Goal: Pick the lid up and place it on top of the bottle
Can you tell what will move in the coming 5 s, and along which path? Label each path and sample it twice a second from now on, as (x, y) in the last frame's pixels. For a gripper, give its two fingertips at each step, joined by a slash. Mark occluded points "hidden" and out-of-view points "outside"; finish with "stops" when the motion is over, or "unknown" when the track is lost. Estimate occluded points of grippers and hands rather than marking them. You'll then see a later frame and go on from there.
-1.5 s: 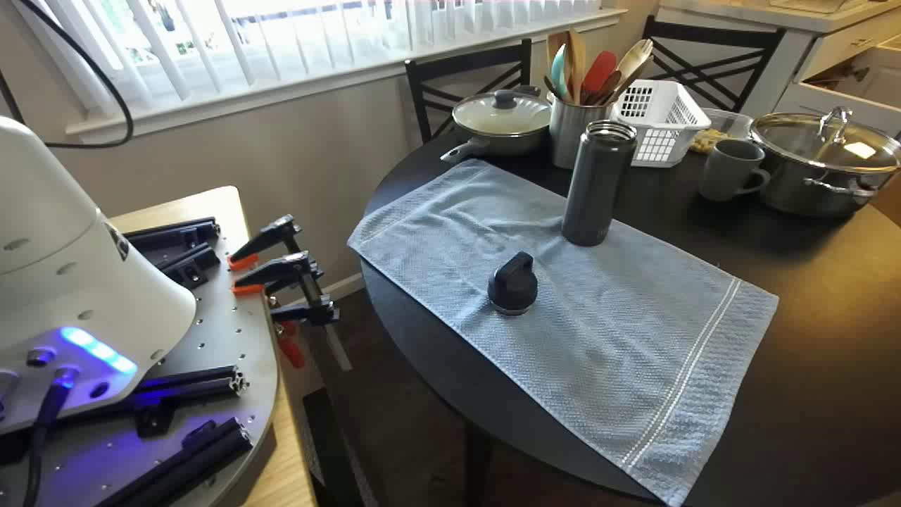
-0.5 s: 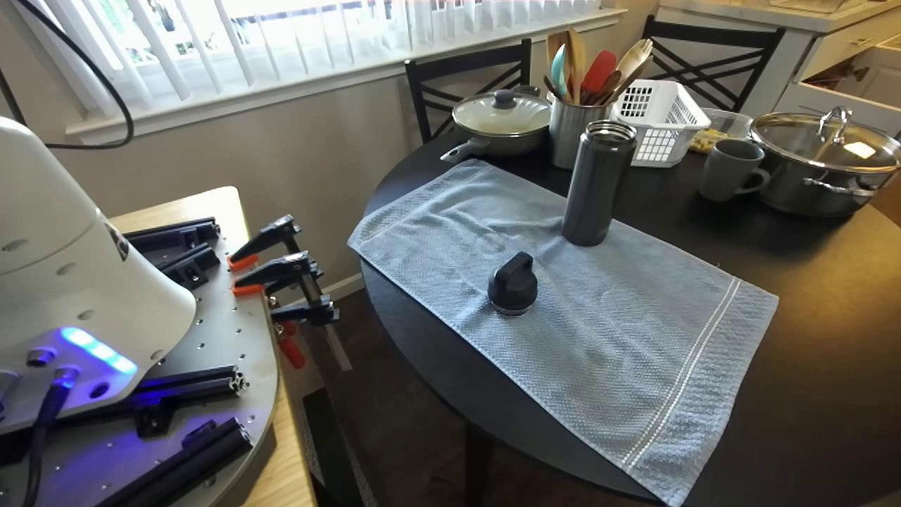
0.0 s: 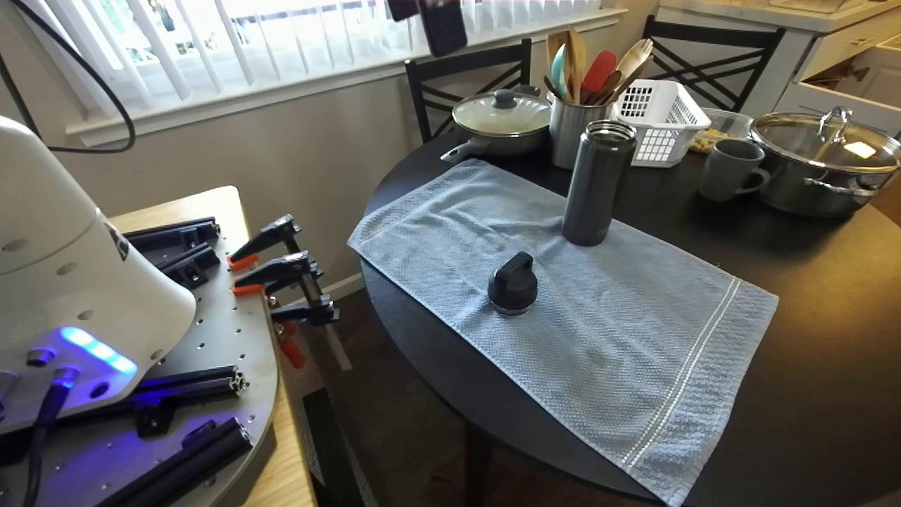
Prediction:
gripper: (451, 51)/(412, 21) (486, 173)/(437, 135) (494, 217)/(444, 184) (499, 216)/(448, 183) (525, 201)/(474, 175) (513, 189)/(463, 167) (545, 261)/(492, 237) (560, 293)/(509, 269) (552, 280)/(504, 253) (532, 280)/(488, 249) (538, 266)/(493, 239)

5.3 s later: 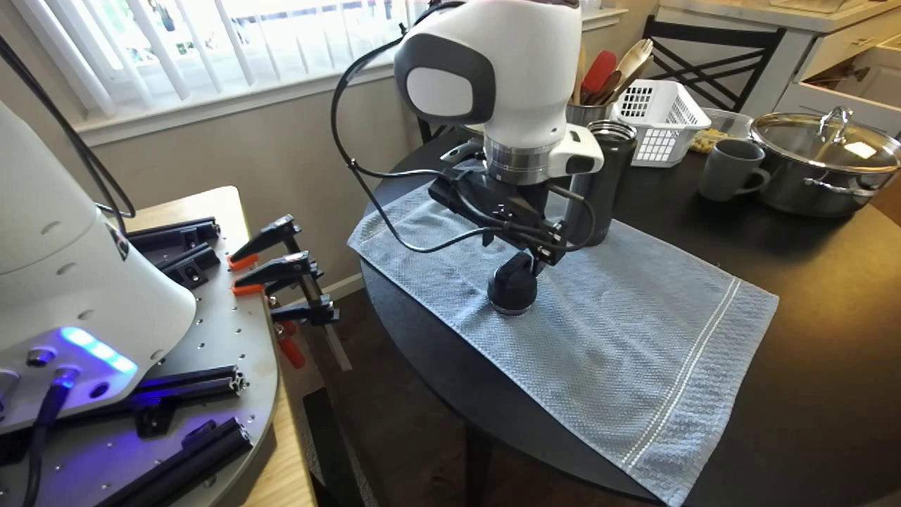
black bottle lid: (512, 284) (512, 284) (515, 279) (521, 270) (567, 217) (613, 165) (650, 122) (664, 103) (678, 84) (654, 81) (632, 94)
gripper: (534, 272)/(489, 245) (529, 284)/(496, 263) (527, 280)/(515, 272) (530, 267)/(518, 261) (590, 214)/(575, 210) (647, 146)/(627, 146) (652, 100)/(633, 101) (673, 81)/(654, 82) (701, 65)/(681, 65) (671, 52)/(653, 52) (640, 80)/(624, 80)

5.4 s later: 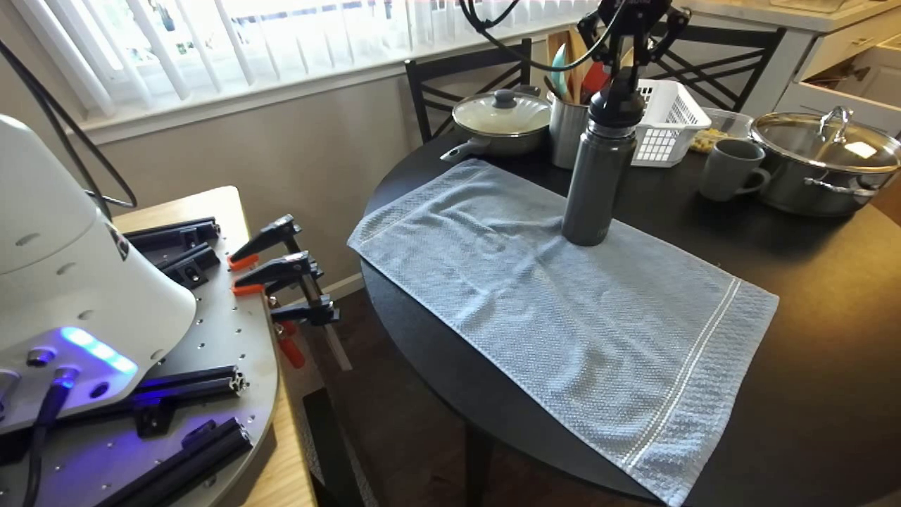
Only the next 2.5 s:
gripper: (631, 92)/(616, 91) (635, 95)/(619, 95) (628, 101)/(612, 100) (630, 102)/(609, 101) (649, 98)/(598, 97) (678, 61)/(610, 62)

